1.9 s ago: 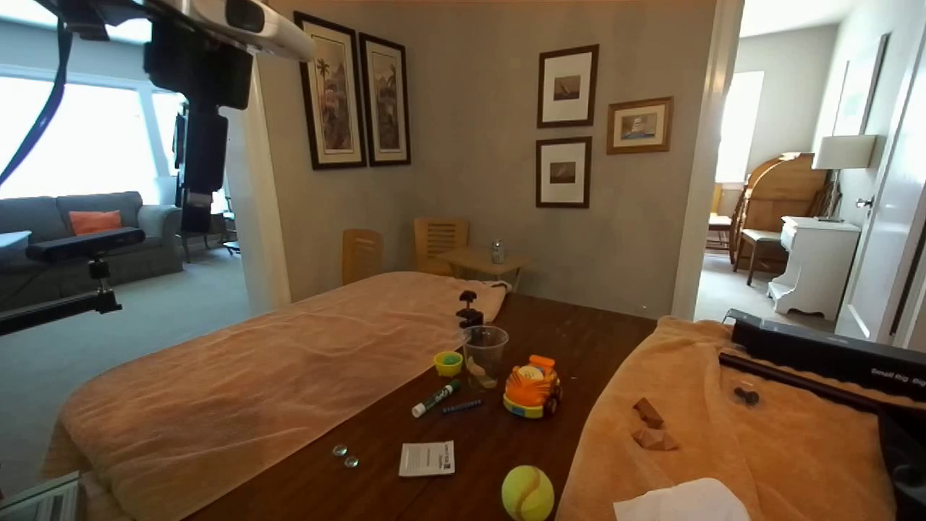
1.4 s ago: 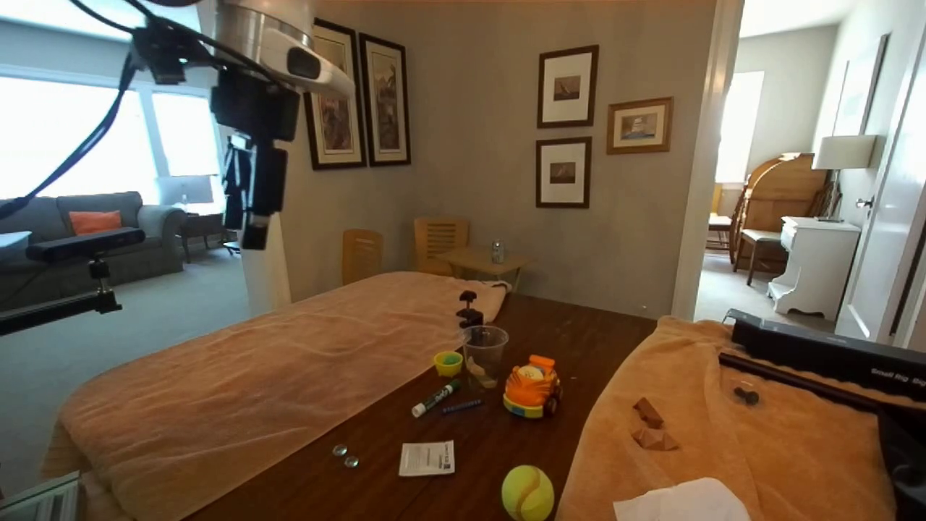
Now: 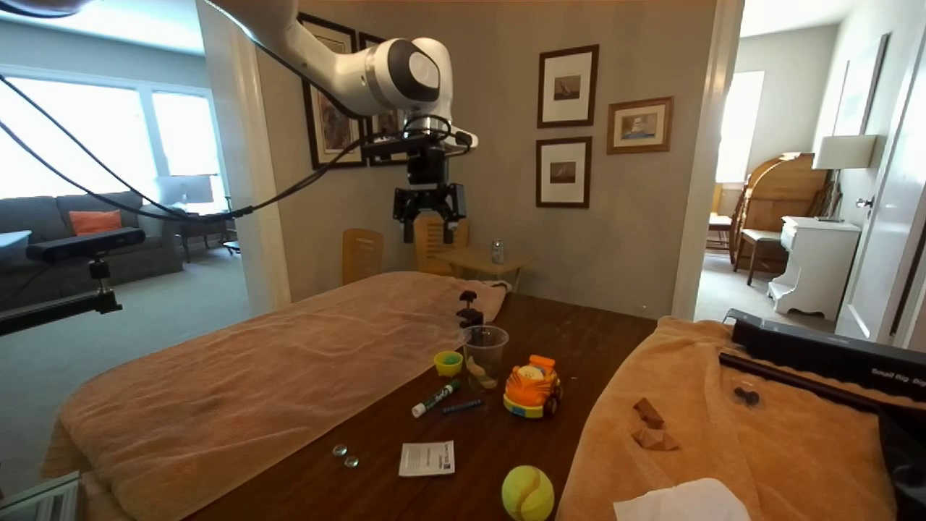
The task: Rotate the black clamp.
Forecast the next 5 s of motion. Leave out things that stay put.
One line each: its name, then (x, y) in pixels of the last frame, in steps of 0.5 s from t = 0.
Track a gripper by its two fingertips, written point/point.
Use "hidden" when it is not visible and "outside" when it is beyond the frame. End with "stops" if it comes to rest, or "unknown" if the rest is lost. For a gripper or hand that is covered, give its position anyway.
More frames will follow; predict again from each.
gripper: (449, 244)/(412, 244) (452, 244)/(417, 244) (468, 268)/(435, 265) (471, 284)/(439, 279) (473, 283)/(441, 278) (481, 290)/(449, 285) (483, 295)/(451, 289) (481, 302)/(456, 297) (474, 301)/(463, 299) stops

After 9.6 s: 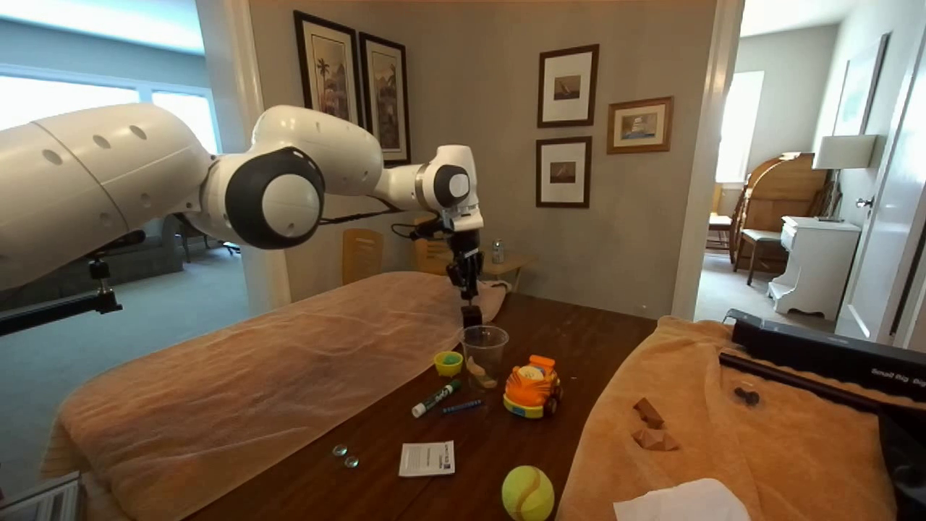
gripper: (467, 300)/(474, 295) (472, 297)/(480, 292) (473, 296)/(484, 292) (468, 295)/(480, 292) (464, 295)/(476, 292) (458, 297)/(480, 292) (458, 287)/(486, 275) (460, 281)/(481, 267) (458, 282)/(476, 269) (441, 289)/(449, 278) (437, 287)/(437, 277)

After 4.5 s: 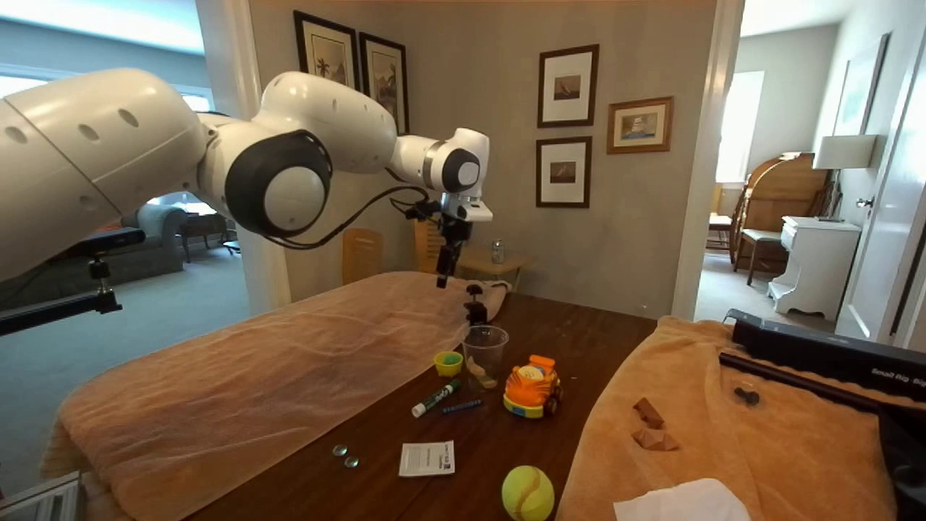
gripper: (442, 289)/(450, 277) (437, 287)/(437, 277) (446, 288)/(437, 278) (456, 284)/(437, 274) (460, 284)/(440, 275) (472, 284)/(445, 277) (487, 285)/(457, 281) (490, 288)/(460, 284) stops

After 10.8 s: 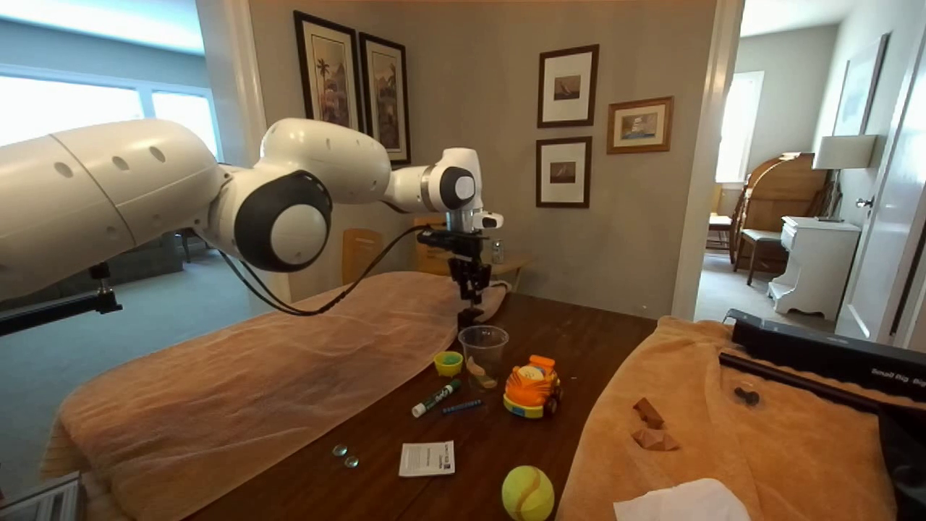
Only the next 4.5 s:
gripper: (478, 304)/(467, 300) (475, 305)/(467, 299) (470, 304)/(463, 298) (473, 303)/(468, 297) (477, 303)/(478, 295) (474, 303)/(479, 296) (470, 304)/(478, 297) (456, 305)/(468, 300) stops

